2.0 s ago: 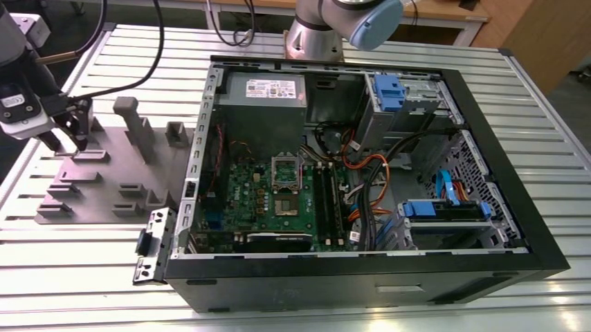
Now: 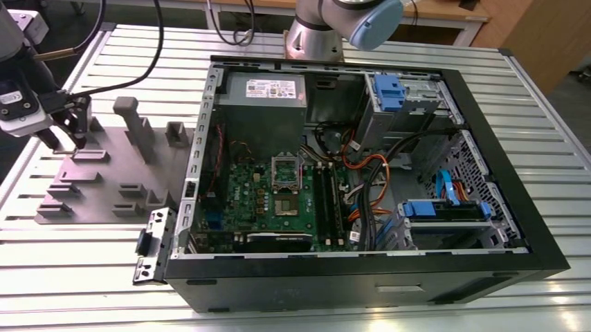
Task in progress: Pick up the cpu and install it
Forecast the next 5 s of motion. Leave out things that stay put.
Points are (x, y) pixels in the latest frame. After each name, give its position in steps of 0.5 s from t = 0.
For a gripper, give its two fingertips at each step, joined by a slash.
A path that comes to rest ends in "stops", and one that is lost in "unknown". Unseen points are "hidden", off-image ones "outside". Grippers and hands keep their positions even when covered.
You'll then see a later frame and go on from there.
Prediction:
square silver CPU chip: (66, 145) (65, 144) (64, 142) (63, 141) (62, 140) (60, 139) (59, 137) (58, 137) stops
gripper: (87, 151)/(63, 151) (86, 150)/(62, 150) (85, 148)/(61, 149) (84, 147)/(60, 148) (83, 146)/(59, 146) (82, 145)/(58, 145) (81, 144)/(56, 144) (80, 142)/(55, 143) stops

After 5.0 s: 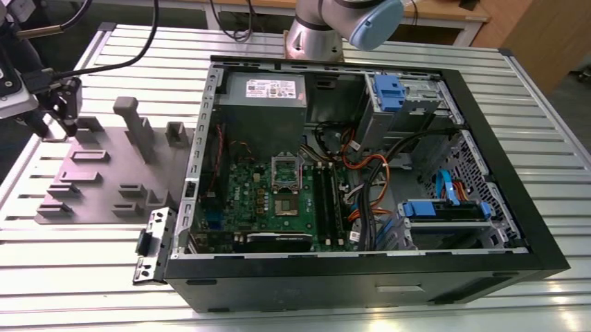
square silver CPU chip: (55, 134) (55, 133) (54, 131) (53, 130) (52, 129) (51, 127) (50, 126) stops
gripper: (78, 139)/(52, 139) (77, 138)/(51, 139) (76, 137)/(50, 137) (75, 136)/(49, 136) (74, 135)/(48, 135) (73, 133)/(47, 134) stops

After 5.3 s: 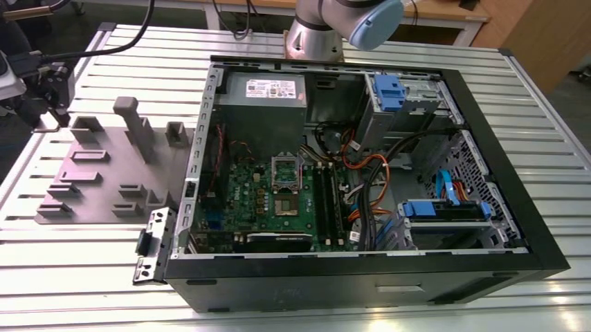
square silver CPU chip: (47, 124) (47, 123) (46, 122) (45, 122) (45, 121) (44, 121) (43, 120) (42, 118) (41, 116) stops
gripper: (70, 130)/(44, 130) (70, 129)/(43, 130) (69, 129)/(43, 129) (69, 128)/(42, 128) (68, 128)/(42, 128) (68, 127)/(41, 127) (67, 126)/(40, 126) (66, 124)/(39, 124) (65, 123)/(37, 123) stops

